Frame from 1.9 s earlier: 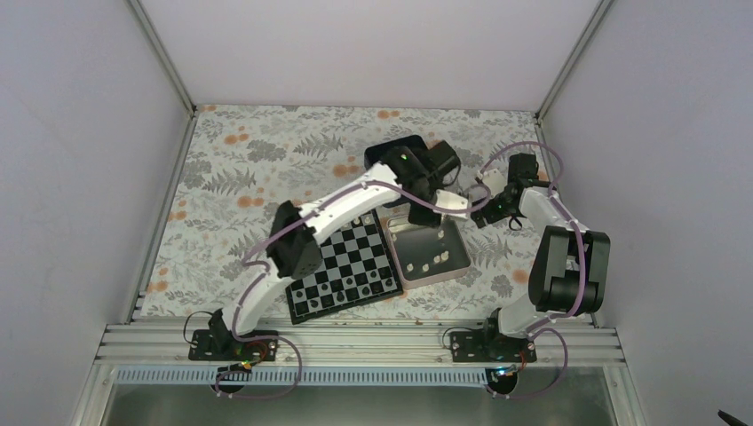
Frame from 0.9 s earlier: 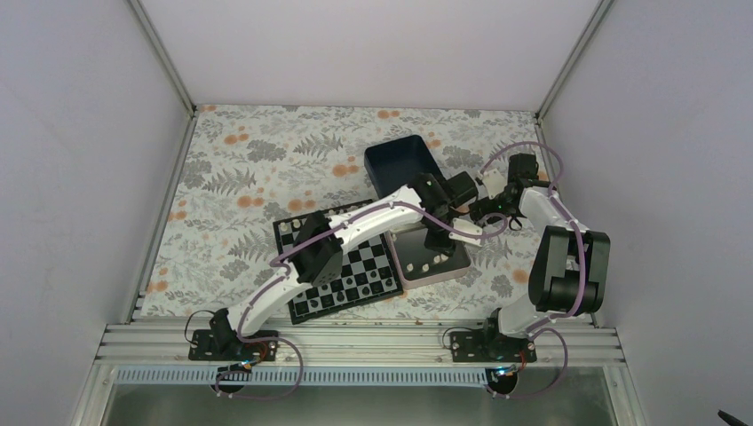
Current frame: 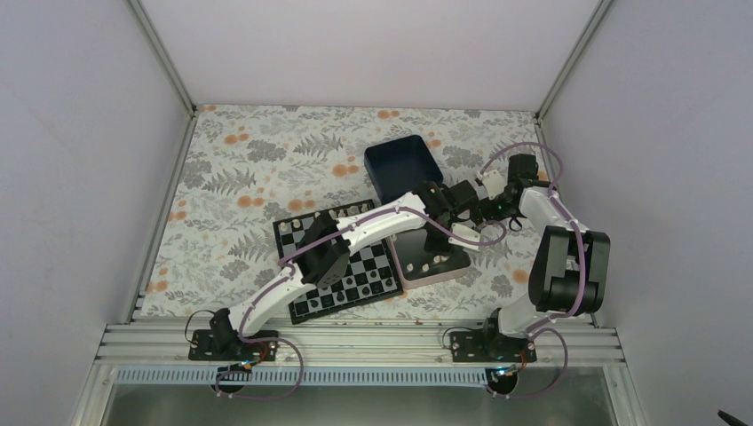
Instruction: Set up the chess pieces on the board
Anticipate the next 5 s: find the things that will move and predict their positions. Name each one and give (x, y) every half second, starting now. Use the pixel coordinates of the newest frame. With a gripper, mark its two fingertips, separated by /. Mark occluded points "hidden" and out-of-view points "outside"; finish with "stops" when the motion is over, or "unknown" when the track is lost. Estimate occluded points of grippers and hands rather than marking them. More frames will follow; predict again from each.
white chess piece: (445, 257) (445, 257) (445, 257) hidden hidden hidden hidden hidden hidden hidden (307, 221)
robot's left gripper: (450, 247)/(448, 257) (449, 247)/(447, 257) (447, 251)/(446, 257) (446, 250)/(446, 253) (397, 198)/(397, 201) (318, 204)/(319, 207) (309, 211)/(310, 214) (309, 215)/(310, 218) (307, 218)/(308, 222) (307, 219)/(309, 226) (307, 192)/(311, 204)

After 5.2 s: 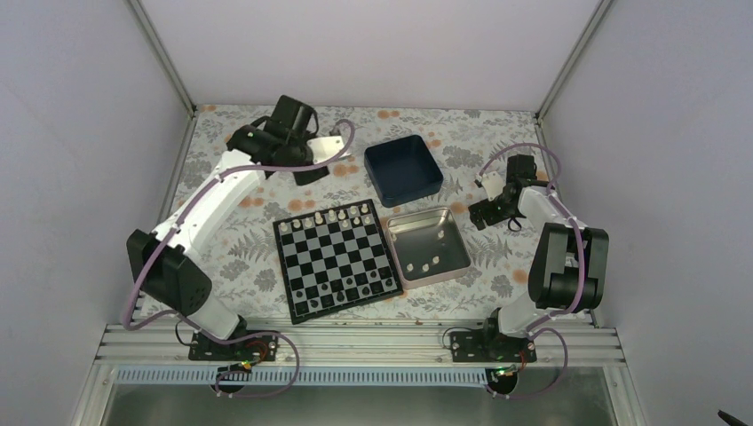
robot's left gripper: (323, 155)/(328, 173) (436, 202)/(435, 217) (447, 234)/(445, 246) (438, 249)/(436, 260) (437, 254)/(434, 264) (437, 256)/(436, 261) (435, 240)/(434, 244) (408, 193)/(407, 209) (440, 206)/(438, 226) (447, 217)/(444, 236) (445, 224)/(443, 238)

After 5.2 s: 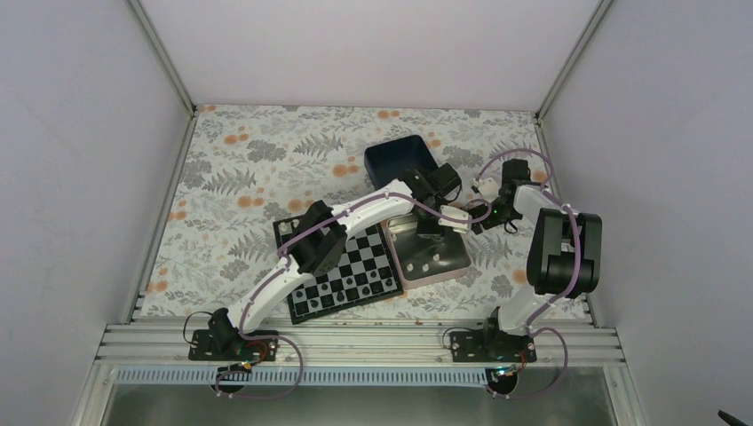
robot's left gripper: (444, 227)/(441, 240) (445, 230)/(444, 238) (443, 232)/(443, 234) (397, 199)/(397, 203) (313, 224)/(314, 227) (291, 232)/(292, 235) (288, 232)/(289, 235) (290, 234)/(290, 237) (287, 237)/(289, 242) (286, 220)/(291, 232) (352, 191)/(354, 206)

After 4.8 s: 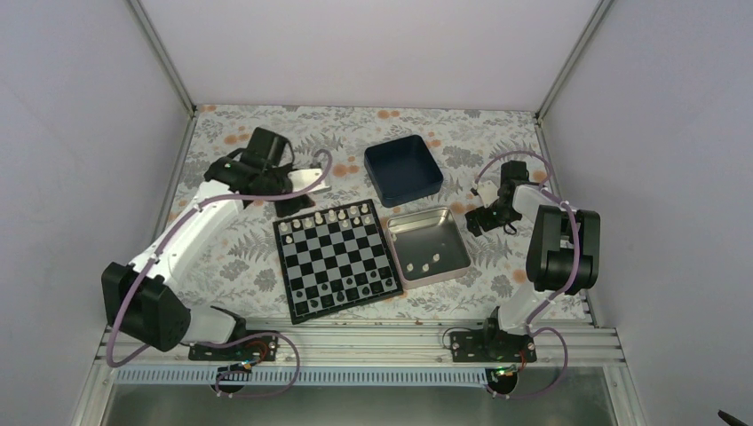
robot's left gripper: (310, 191)/(314, 204) (413, 223)/(411, 236) (428, 252)/(425, 261) (412, 265)/(409, 274) (410, 266)/(409, 269) (421, 245)/(421, 247) (352, 212)/(352, 215) (310, 232)/(310, 234) (300, 232)/(300, 235) stops

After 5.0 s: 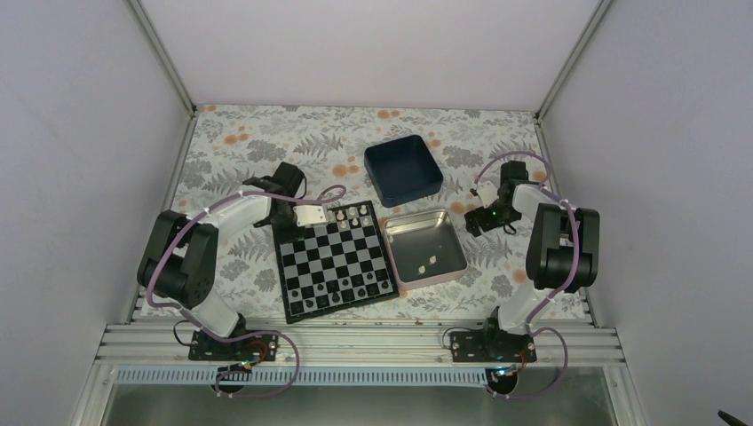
square metal tin: (424, 248) (424, 248) (424, 248) (424, 248) (424, 248) (421, 248) (421, 245) (425, 240) (430, 236) stops
robot's left gripper: (299, 232)/(300, 235) (302, 212)/(304, 221) (351, 174)/(354, 193) (396, 201)/(396, 202) (397, 201)/(397, 201) (396, 207)/(396, 207) (391, 216)/(391, 216) (389, 221)/(389, 221) (396, 242)/(396, 242) (405, 262)/(405, 262) (403, 207)/(394, 245)
robot's right gripper: (467, 229)/(496, 219) (467, 229)/(496, 219) (469, 229)/(497, 218) (489, 244)/(491, 243) (472, 267)/(472, 266) (465, 280)/(465, 279) (461, 277)/(461, 277) (462, 257)/(463, 257) (472, 228)/(472, 227) (468, 218)/(469, 217) (470, 208)/(480, 198)

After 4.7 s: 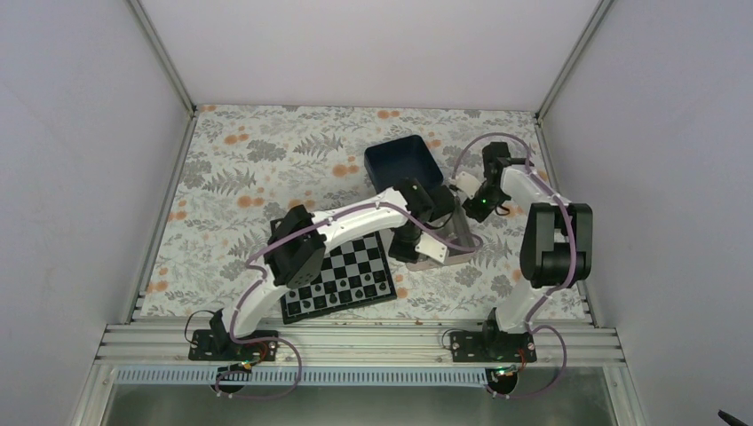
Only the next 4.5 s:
robot's left gripper: (407, 260)/(406, 261) (356, 147)/(361, 188) (230, 105)/(262, 132) (234, 103)/(267, 129) stops
robot's right gripper: (469, 215)/(470, 214) (456, 217)/(467, 201) (442, 225)/(449, 214) (437, 228)/(442, 222) (439, 227)/(440, 226) (396, 197)/(396, 196) (333, 211)/(333, 209) (327, 228)/(327, 227) stops

